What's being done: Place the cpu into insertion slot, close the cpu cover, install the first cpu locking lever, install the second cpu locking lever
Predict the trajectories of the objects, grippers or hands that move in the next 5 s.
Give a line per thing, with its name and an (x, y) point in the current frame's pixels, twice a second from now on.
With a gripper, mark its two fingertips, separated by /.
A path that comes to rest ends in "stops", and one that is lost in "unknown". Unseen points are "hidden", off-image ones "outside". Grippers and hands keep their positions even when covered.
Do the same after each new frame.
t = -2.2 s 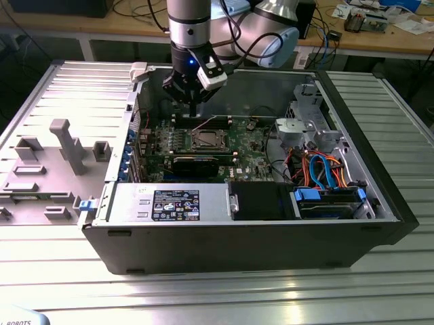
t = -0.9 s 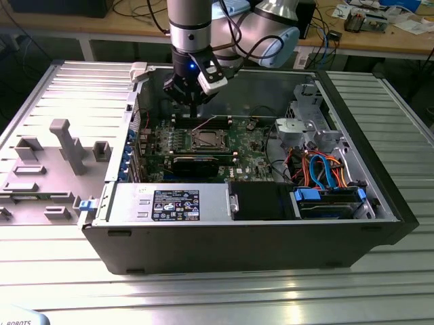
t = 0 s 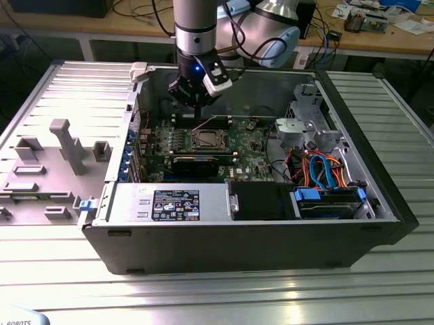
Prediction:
gripper: (197, 117)/(197, 117) (198, 117)/(198, 118) (198, 118)/(198, 118) (198, 118)/(198, 118) (199, 119)/(199, 119) (200, 120)/(199, 120) (200, 121)/(200, 121) (202, 120)/(201, 120) (203, 120)/(203, 120) (205, 120)/(205, 120) (207, 120)/(207, 120)

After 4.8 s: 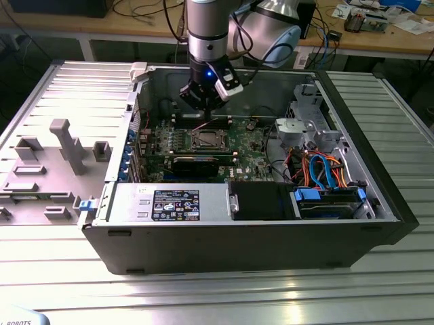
gripper: (207, 120)/(206, 120) (208, 120)/(208, 120) (209, 121)/(208, 121) (210, 122)/(210, 122) (212, 123)/(212, 123) (213, 125)/(213, 125) stops

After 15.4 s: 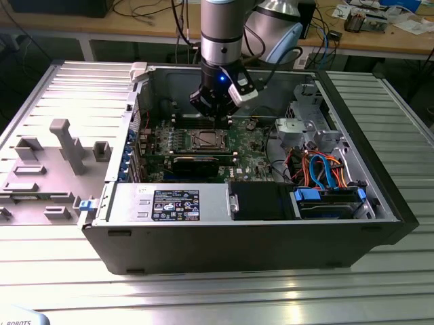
gripper: (217, 127)/(217, 127) (217, 128)/(217, 128) (217, 128)/(217, 128) (217, 128)/(217, 128) (217, 128)/(217, 128) (218, 131)/(217, 131) (218, 133)/(218, 133) (218, 133)/(218, 133) (218, 135)/(218, 135) (218, 138)/(218, 138) (213, 140)/(213, 140)

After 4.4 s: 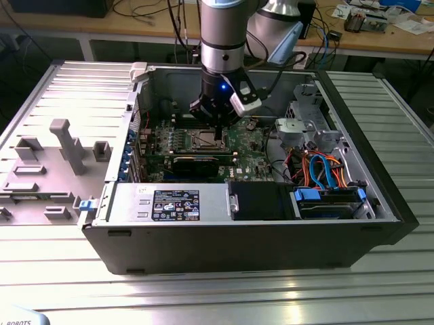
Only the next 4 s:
gripper: (218, 137)/(218, 137) (213, 139)/(213, 139) (211, 141)/(210, 141) (202, 143)/(202, 143) (199, 144)/(199, 144) (198, 144)/(198, 144) (197, 145)/(197, 145) (196, 146)/(196, 146) (194, 147)/(194, 147)

